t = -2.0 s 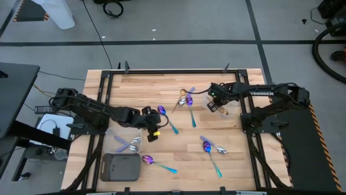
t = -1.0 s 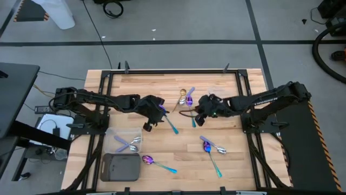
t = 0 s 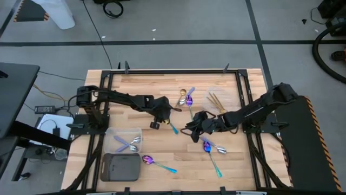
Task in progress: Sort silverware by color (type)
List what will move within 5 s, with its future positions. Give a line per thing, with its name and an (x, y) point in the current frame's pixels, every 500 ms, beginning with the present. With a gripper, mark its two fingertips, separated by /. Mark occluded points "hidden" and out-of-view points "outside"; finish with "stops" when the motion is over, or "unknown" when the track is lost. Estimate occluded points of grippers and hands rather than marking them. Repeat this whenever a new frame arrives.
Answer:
iridescent spoon with teal handle: (168, 119) (168, 120) (168, 121) (168, 123) (166, 125) (168, 125) stops
robot's left gripper: (167, 116)/(166, 120) (167, 118)/(165, 122) (165, 121)/(165, 122) (165, 121)/(165, 121) (165, 125)/(165, 125) (165, 125)/(165, 125) (166, 125)/(166, 125) (169, 124)/(169, 124) (172, 124)/(171, 125) (172, 123)/(171, 128) (169, 122)/(169, 127)
robot's right gripper: (185, 127)/(186, 125) (182, 135)/(183, 133) (182, 137)/(183, 135) (182, 135)/(183, 133) (185, 125)/(186, 123) (184, 130)/(185, 127) (180, 134)/(181, 129) (182, 133)/(183, 129) stops

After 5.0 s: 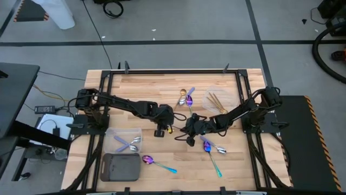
iridescent spoon with teal handle: (170, 126) (169, 127) (164, 129) (156, 134) (148, 139) hidden hidden hidden hidden hidden hidden
robot's left gripper: (169, 122)/(169, 127) (168, 126)/(168, 126) (161, 130)/(161, 130) (154, 129)/(154, 129) (146, 135)/(146, 135) (134, 154)/(134, 154) (120, 163)/(120, 163) (119, 164)/(119, 164) (117, 165)/(117, 165) (120, 166)/(120, 166) (122, 168)/(121, 168)
robot's right gripper: (180, 130)/(180, 130) (179, 131)/(179, 130) (177, 136)/(177, 130) (176, 128)/(176, 120) (174, 122)/(175, 114) stops

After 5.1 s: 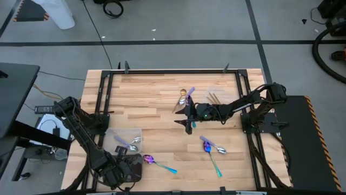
robot's left gripper: (122, 168)/(121, 168) (123, 167)/(122, 167) (123, 164)/(123, 165) (124, 161)/(122, 165) (133, 151)/(133, 155) (144, 146)/(144, 150) (149, 150)/(149, 154) (158, 157)/(157, 161) (161, 160)/(159, 167) (159, 161)/(158, 166) (158, 162)/(158, 163)
robot's right gripper: (174, 121)/(175, 114) (174, 122)/(175, 114) (174, 122)/(175, 114) (174, 122)/(175, 114) (175, 126)/(175, 119) (176, 131)/(177, 124) (179, 129)/(181, 123) (184, 127)/(186, 121) (189, 128)/(192, 121) (190, 131)/(192, 124) (190, 133)/(192, 126)

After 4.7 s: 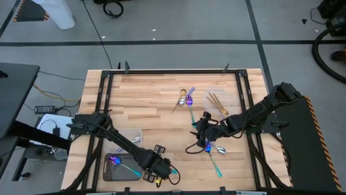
iridescent spoon with teal handle: (159, 164) (159, 164) (161, 159) (161, 156) (150, 158) (141, 158) (133, 157) (125, 155) (123, 156) (123, 162) (125, 166)
robot's left gripper: (159, 163)/(158, 164) (158, 161)/(158, 162) (159, 156)/(159, 157) (159, 155)/(158, 155) (147, 157)/(147, 158) (138, 164)/(138, 164) (135, 160)/(134, 161) (124, 154)/(123, 155) (122, 155)/(121, 155) (119, 158)/(119, 158) (123, 164)/(123, 164)
robot's right gripper: (190, 132)/(192, 125) (191, 133)/(192, 126) (191, 133)/(193, 126) (191, 133)/(193, 126) (191, 135)/(192, 127) (190, 136)/(191, 128) (190, 138)/(191, 130) (191, 140)/(191, 132) stops

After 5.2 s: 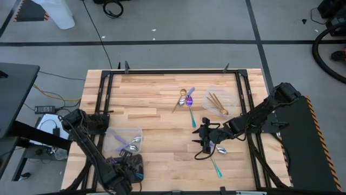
iridescent spoon with teal handle: (212, 158) (212, 158) (212, 158) (212, 158) (212, 158) (212, 158) (212, 158) (212, 158) (211, 157) (209, 153) (208, 149)
robot's left gripper: (123, 167)/(123, 167) (123, 165)/(123, 166) (124, 163)/(122, 167) (126, 156)/(125, 159) (123, 157)/(122, 158) (125, 157)/(124, 159) (128, 151)/(127, 153) (130, 150)/(129, 152) (132, 147)/(131, 149) (133, 144)/(133, 146) (139, 144)/(138, 146)
robot's right gripper: (192, 141)/(192, 133) (192, 141)/(192, 133) (191, 141)/(192, 133) (193, 139)/(193, 132) (197, 141)/(197, 134) (205, 147)/(207, 140) (211, 154)/(213, 148) (210, 158)/(213, 152) (210, 158)/(213, 153) (211, 154)/(213, 151) (208, 151)/(209, 150)

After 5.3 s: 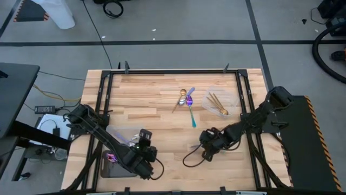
iridescent spoon with teal handle: (207, 146) (202, 143) (198, 142) (195, 142) (193, 142) (191, 142) (178, 145) (161, 152) (141, 159) (128, 162) (121, 164)
robot's left gripper: (150, 141)/(149, 143) (164, 142)/(163, 147) (177, 141)/(177, 146) (182, 135)/(183, 142) (181, 137)/(181, 140) (179, 138)/(179, 138) (165, 141)/(165, 141) (150, 147)/(150, 148) (125, 154)/(125, 154) (103, 158)/(103, 159) (102, 157)/(103, 158)
robot's right gripper: (203, 146)/(203, 146) (200, 144)/(200, 144) (195, 142)/(195, 142) (191, 141)/(191, 141) (189, 142)/(189, 142) (187, 144)/(188, 141) (188, 143)/(189, 139) (188, 141)/(189, 136) stops

